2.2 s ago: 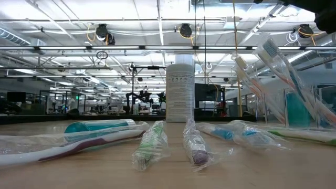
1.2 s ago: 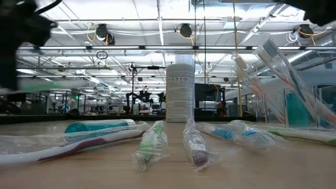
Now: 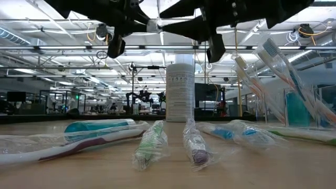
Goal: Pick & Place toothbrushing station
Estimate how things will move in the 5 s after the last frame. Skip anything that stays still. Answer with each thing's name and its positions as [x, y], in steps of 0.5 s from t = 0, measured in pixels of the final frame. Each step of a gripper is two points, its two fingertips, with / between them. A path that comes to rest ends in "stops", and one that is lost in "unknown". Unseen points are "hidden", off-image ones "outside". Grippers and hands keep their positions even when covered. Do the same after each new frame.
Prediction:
wrapped green toothbrush: [156, 25] [156, 23] [162, 22] [162, 24] [175, 20] [203, 13] [233, 18] [256, 32] [256, 50] [257, 68] [257, 87]
robot's left gripper: [160, 29]/[160, 29] [161, 27]/[161, 26] [161, 25]/[162, 23] [162, 27]/[163, 22] [165, 28]/[166, 21] [165, 15]/[165, 8] [159, 37]/[160, 34] [157, 43]/[157, 42] [157, 42]/[158, 40] [157, 42]/[158, 40] [156, 45]/[157, 43]
robot's right gripper: [163, 28]/[161, 17] [165, 29]/[165, 21] [165, 34]/[164, 28] [164, 31]/[164, 29] [169, 30]/[169, 29] [197, 4]/[198, 3] outside [254, 29]/[254, 29] [253, 47]/[253, 47] [256, 67]/[257, 67] [259, 81]/[261, 83]

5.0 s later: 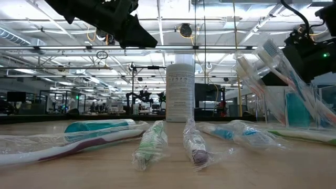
wrapped green toothbrush: [151, 142] [151, 142] [151, 142] [151, 142] [151, 143] [164, 142] [176, 135] [168, 118] [177, 83] [190, 57] [200, 41]
wrapped purple toothbrush: [195, 144] [195, 144] [195, 144] [195, 144] [195, 144] [198, 144] [209, 143] [238, 138] [246, 136] stops
wrapped blue toothbrush: [235, 135] [235, 135] [235, 135] [235, 135] [235, 135] [235, 135] [239, 135] [253, 132] [256, 132] stops
robot's left gripper: [156, 45]/[157, 43] [156, 45]/[157, 42] [156, 36]/[155, 30] [148, 48]/[139, 43] [161, 108]/[153, 108] [161, 132]/[151, 135] [155, 137]/[144, 140] [148, 122]/[146, 123] [157, 70]/[156, 71] [170, 47]/[170, 48] [182, 25]/[182, 26]
robot's right gripper: [259, 81]/[261, 83] [252, 59]/[255, 61] [246, 43]/[246, 48] outside/[250, 1] [247, 2]/[246, 7] [247, 2]/[246, 7] [247, 2]/[246, 7] [247, 2]/[246, 7] outside/[238, 2] [197, 5]/[197, 10] [189, 23]/[190, 34]

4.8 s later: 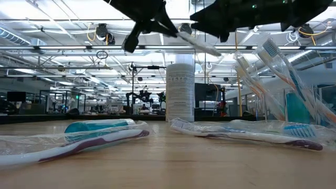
wrapped green toothbrush: [198, 44] [203, 36] [205, 34] [206, 36] [205, 37] [228, 28] [256, 16] [286, 28] [298, 36] [293, 55] [293, 68]
robot's left gripper: [177, 34]/[177, 34] [184, 21]/[184, 23] [189, 17]/[189, 19] [190, 17]/[189, 20] [185, 18]/[183, 23] [165, 9]/[165, 20] [138, 11]/[136, 10] [140, 20]/[138, 19] [157, 16]/[157, 15] [156, 22]/[157, 22] [156, 22]/[157, 22]
robot's right gripper: [191, 17]/[192, 25] [190, 18]/[189, 32] [189, 20]/[189, 31] [189, 24]/[189, 27] [189, 27]/[189, 28] [190, 29]/[190, 30] outside [262, 3]/[261, 4] [279, 11]/[277, 13] [273, 40]/[272, 41] [269, 31]/[263, 36]

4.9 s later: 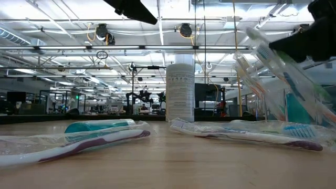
wrapped green toothbrush: [292, 66] [297, 78] [297, 78] [296, 79] [303, 75] [311, 72] [313, 73] [309, 77] stops
robot's left gripper: [156, 22]/[157, 22] [156, 22]/[157, 22] [157, 20]/[158, 20] [160, 15]/[159, 13] [160, 15]/[159, 13] [160, 15]/[159, 13] [160, 15]/[159, 13] [160, 15]/[159, 12] [157, 26]/[151, 16] [121, 79]/[113, 66] [164, 97]/[160, 88]
robot's right gripper: [269, 46]/[264, 49] [267, 17]/[259, 25] [242, 11]/[237, 18] [244, 32]/[240, 37] [251, 30]/[251, 31] [268, 28]/[267, 29] [268, 22]/[264, 25] outside/[249, 2] outside outside outside

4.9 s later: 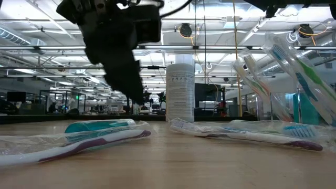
wrapped purple toothbrush: [246, 136] [246, 136] [247, 136] [247, 136] [231, 108] [204, 57] [193, 44] [186, 52] [193, 39] [197, 38] [210, 30]
wrapped blue toothbrush: [256, 132] [256, 132] [256, 132] [257, 131] [236, 121] [227, 125] [229, 128] stops
robot's left gripper: [143, 103]/[140, 91] [187, 112]/[185, 115] [182, 120]/[177, 122] [176, 133]/[169, 137] [168, 121]/[165, 122] [165, 39]/[161, 44] [163, 23]/[159, 29] [168, 19]/[164, 25] [172, 10]/[168, 16] [175, 6]/[172, 13] [175, 5]/[172, 14]
robot's right gripper: outside outside outside outside outside outside [182, 3]/[180, 10] [172, 21]/[171, 30] [173, 19]/[171, 28] [174, 21]/[174, 22] [174, 26]/[174, 27]

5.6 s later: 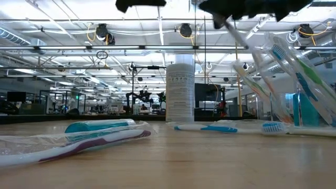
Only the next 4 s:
wrapped purple toothbrush: [225, 21] [239, 42] [252, 63] [255, 61] [256, 75] [256, 80] [255, 83] [256, 86] [257, 88]
robot's left gripper: outside/[165, 3] outside [153, 2]/[159, 2] [154, 2]/[159, 2] [154, 2]/[159, 2] [154, 2]/[159, 2] outside [155, 9]/[161, 8] [151, 26]/[155, 24]
robot's right gripper: [200, 7]/[199, 7] [234, 15]/[234, 15] [230, 49]/[230, 49] [238, 57]/[238, 57] [237, 63]/[238, 65] [239, 39]/[239, 44] [220, 41]/[222, 42] [231, 61]/[232, 62] [234, 25]/[233, 28]

